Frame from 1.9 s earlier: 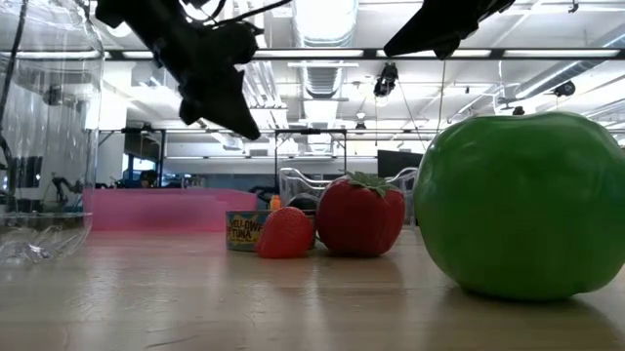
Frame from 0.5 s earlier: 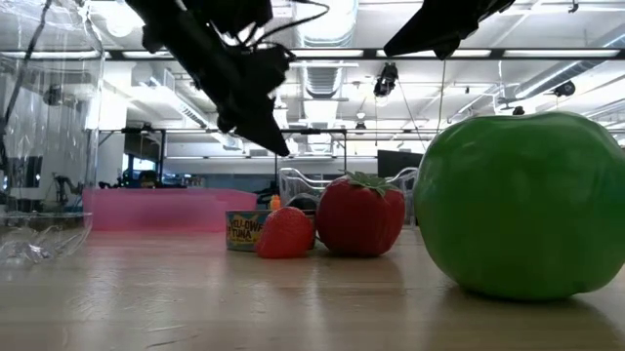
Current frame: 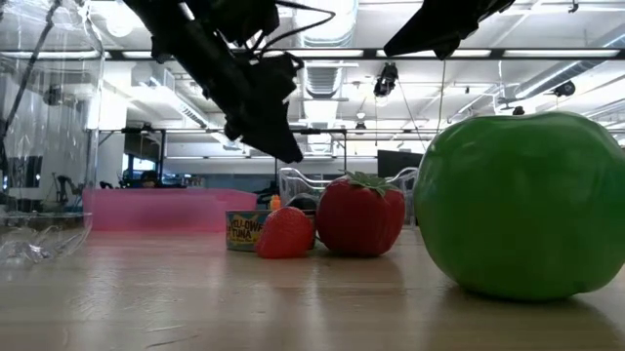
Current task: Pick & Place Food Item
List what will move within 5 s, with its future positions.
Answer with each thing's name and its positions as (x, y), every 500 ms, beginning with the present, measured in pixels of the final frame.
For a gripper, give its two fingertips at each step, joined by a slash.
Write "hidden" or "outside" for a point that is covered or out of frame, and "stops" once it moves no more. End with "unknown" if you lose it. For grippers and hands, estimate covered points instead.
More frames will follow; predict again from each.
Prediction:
dark avocado: (304, 210) (304, 210) (304, 210) (304, 210) (304, 210) (304, 210) (304, 210) (301, 211) (277, 175) (253, 139) (223, 160)
robot's left gripper: (291, 161)/(300, 159) (294, 177)/(308, 181) (298, 191)/(313, 199) (298, 191)/(313, 199) (298, 193)/(313, 201) (298, 215)/(313, 227) (302, 216)/(315, 225) (305, 217)/(313, 223) (306, 201)/(315, 206) (256, 143)/(270, 145) (211, 157)/(230, 162)

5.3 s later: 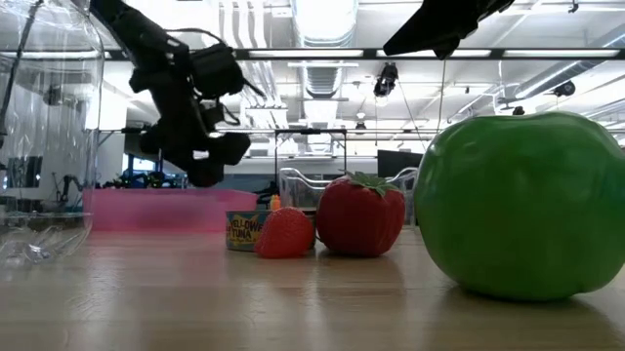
dark avocado: (205, 172) (203, 187) (201, 202) (199, 214) stops
robot's left gripper: (200, 175)/(221, 178) (196, 180)/(225, 183) (192, 171)/(226, 178) (188, 141)/(219, 142) (178, 94)/(203, 89) (170, 61)/(176, 38) (137, 40)/(120, 1) (95, 16)/outside (103, 22)/outside outside outside

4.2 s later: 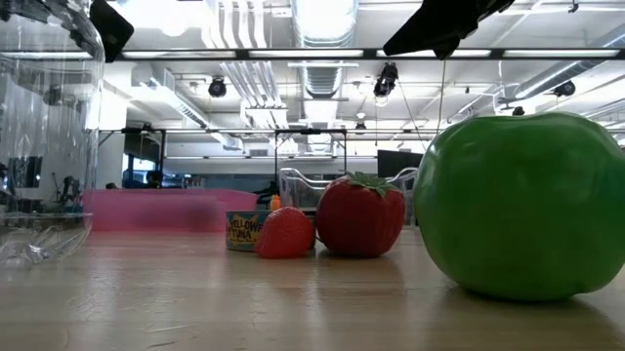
clear plastic bottle: (45, 122) (44, 122) (43, 122) (43, 122) (43, 122) (36, 114) (19, 93) (38, 99) (57, 105) (119, 107) (210, 106)
robot's left gripper: (102, 19)/outside outside outside outside outside outside outside outside outside outside outside

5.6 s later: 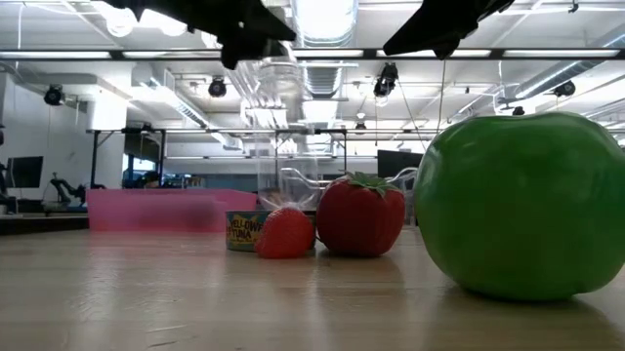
clear plastic bottle: (282, 130) (320, 140) (331, 144) stops
robot's left gripper: (290, 48)/(294, 37) (336, 71)/(343, 63) (346, 72)/(354, 62) (343, 74)/(356, 57) (337, 63)/(355, 40) (315, 19)/outside outside (253, 26)/(253, 26) (245, 14)/(245, 14) outside outside

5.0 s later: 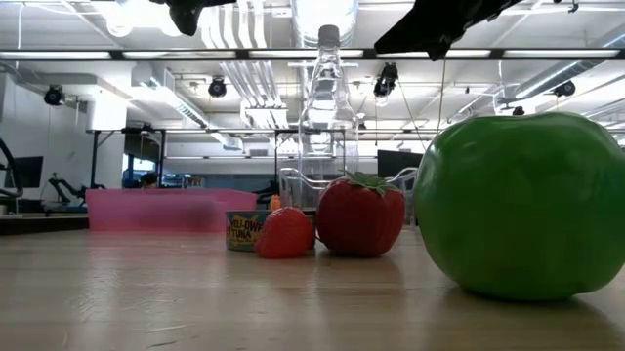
robot's left gripper: outside outside outside (237, 10)/(237, 10) (237, 17)/(237, 17) stops
robot's right gripper: (376, 49)/(376, 50) (373, 43)/(374, 51) (357, 36)/(362, 51) (357, 41)/(360, 52) (357, 41)/(360, 53) (357, 41)/(360, 53) (357, 40)/(360, 52) (357, 40)/(360, 52) (358, 46)/(362, 58) (356, 40)/(361, 57) (356, 37)/(362, 54)

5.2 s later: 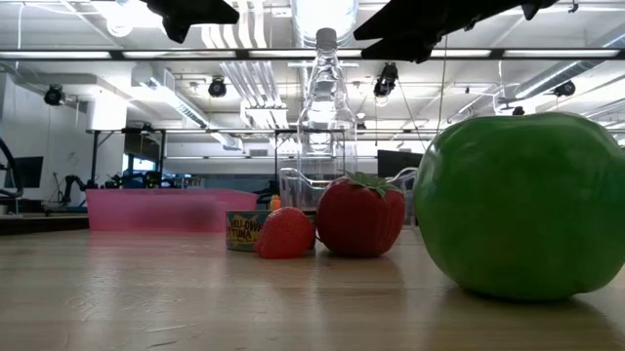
robot's right gripper: (356, 37)/(362, 55) (355, 52)/(362, 70) (341, 58)/(350, 76) (319, 61)/(329, 80) (306, 60)/(317, 78) (306, 59)/(317, 77) (306, 59)/(317, 77) (305, 55)/(316, 73) stops

